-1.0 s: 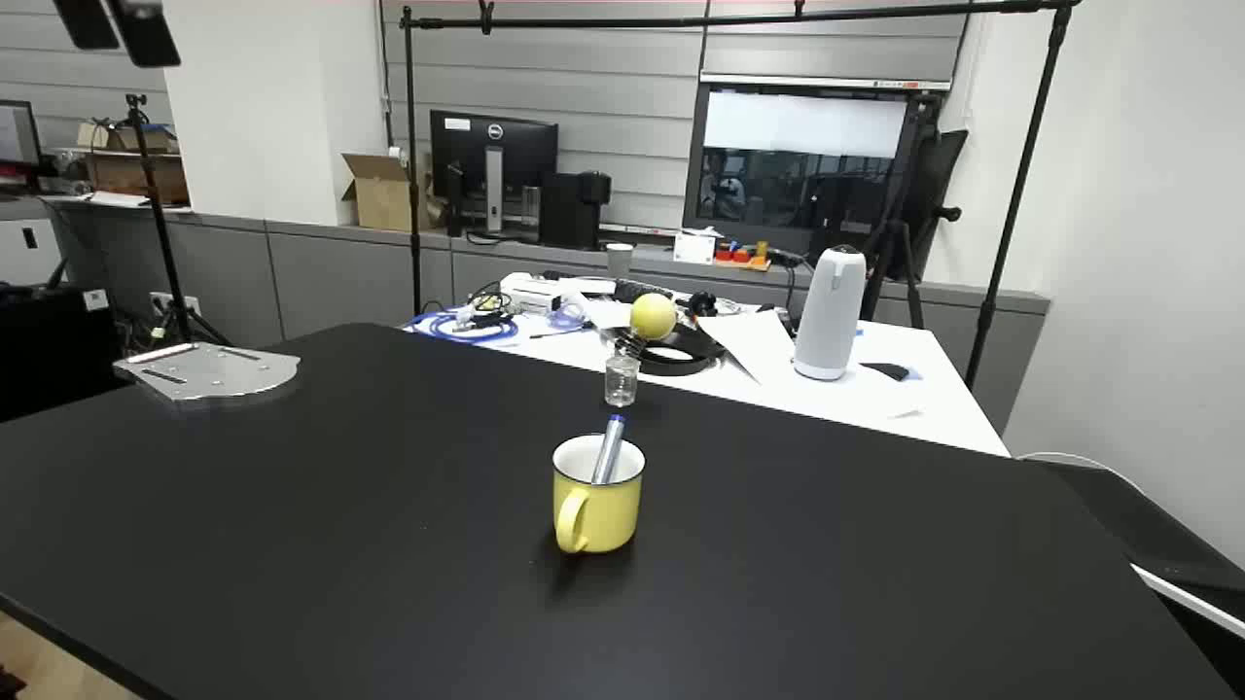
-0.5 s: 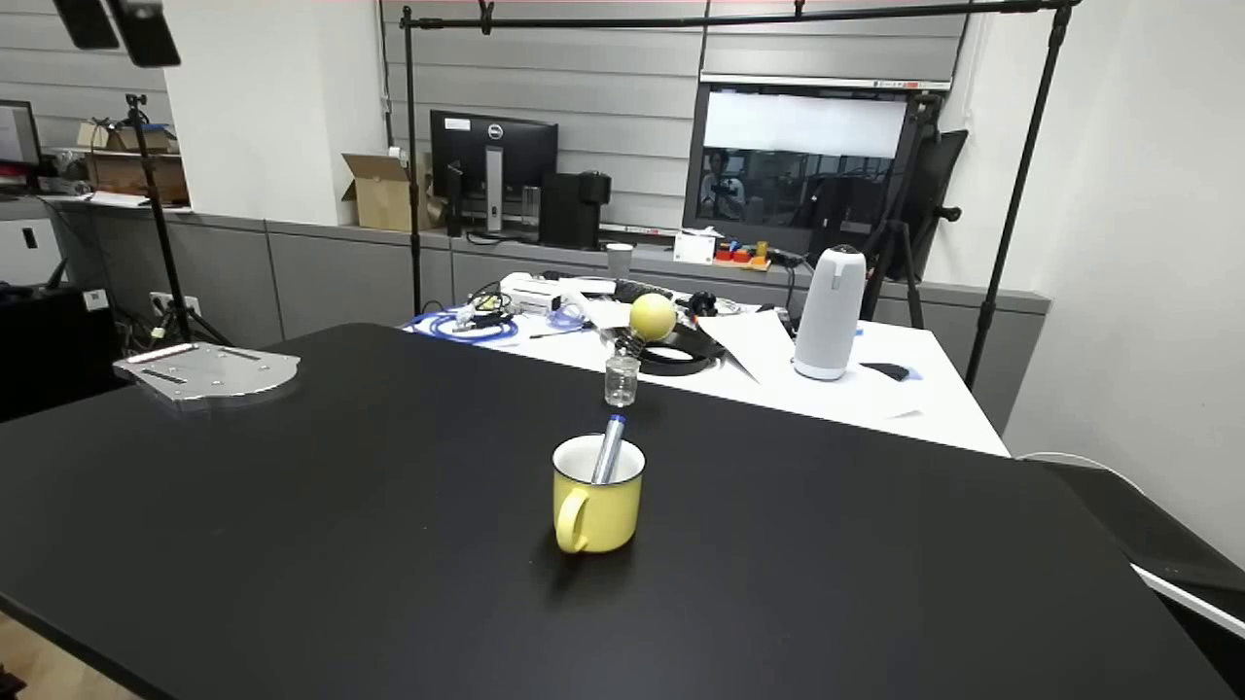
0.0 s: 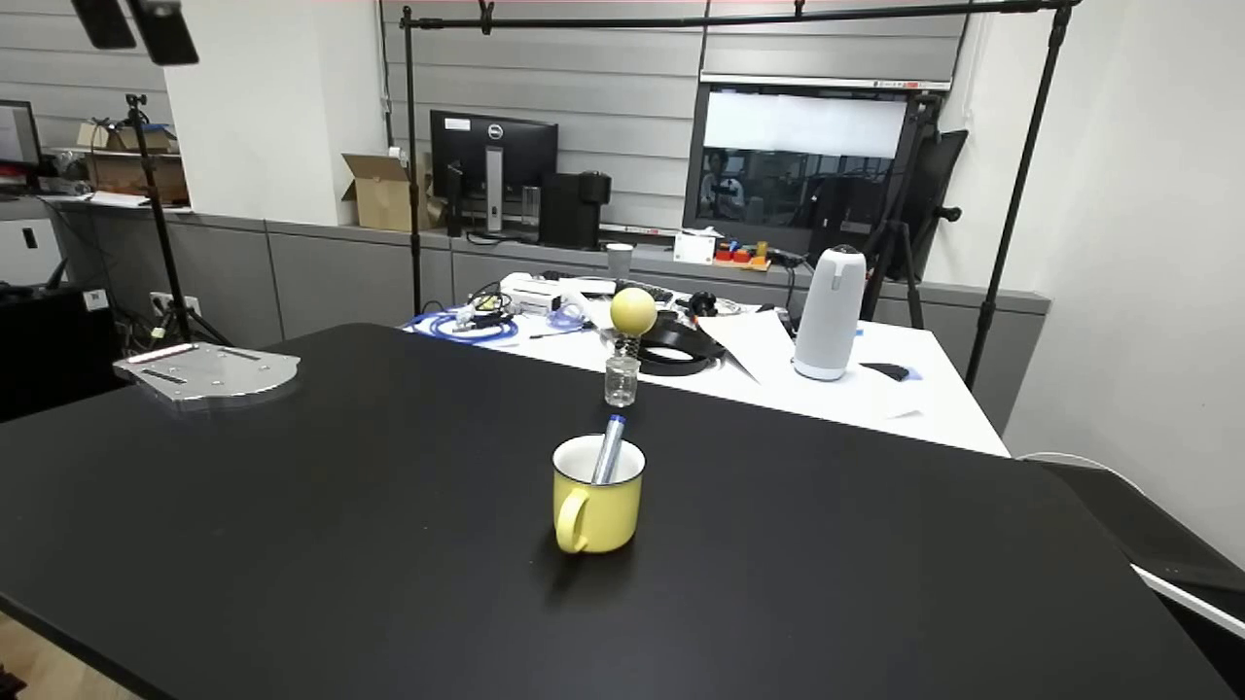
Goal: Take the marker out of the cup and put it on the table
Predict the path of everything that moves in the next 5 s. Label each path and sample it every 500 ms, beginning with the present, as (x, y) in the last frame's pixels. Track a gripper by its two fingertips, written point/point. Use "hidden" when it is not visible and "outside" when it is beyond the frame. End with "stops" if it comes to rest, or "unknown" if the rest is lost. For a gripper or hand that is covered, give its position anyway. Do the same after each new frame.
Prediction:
gripper: (177, 62)/(120, 47) (402, 91)/(334, 82) (462, 131)/(393, 119) (576, 252)/(481, 235) (668, 335)/(568, 316) (669, 332)/(570, 316) (682, 366)/(602, 359) (653, 386)/(584, 373) (645, 407)/(576, 388) (642, 420)/(574, 400) (626, 433)/(594, 422)

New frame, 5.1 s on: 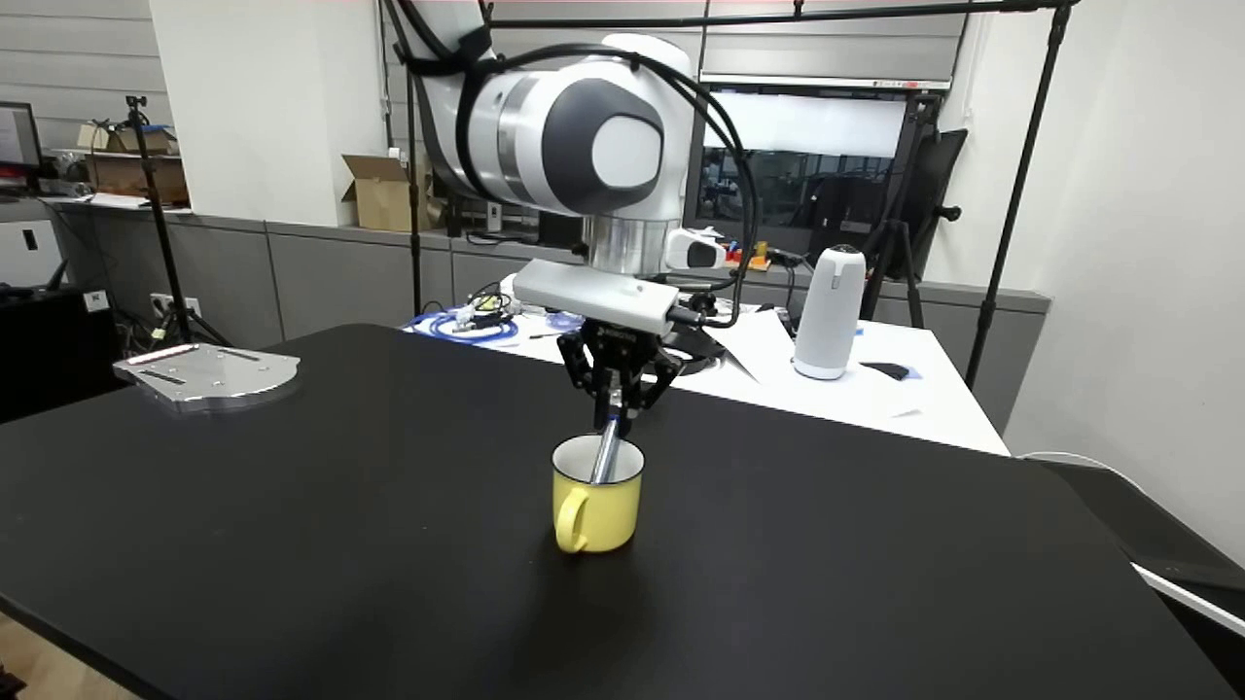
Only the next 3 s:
grey marker with blue cap: (601, 476) (614, 458) (597, 394) (538, 372) (514, 409) (507, 449) (501, 489)
gripper: (625, 434)/(602, 427) (636, 420)/(618, 415) (622, 346)/(603, 343) (555, 320)/(537, 316) (543, 372)/(526, 367) (542, 413)/(525, 407) (533, 426)/(495, 408)

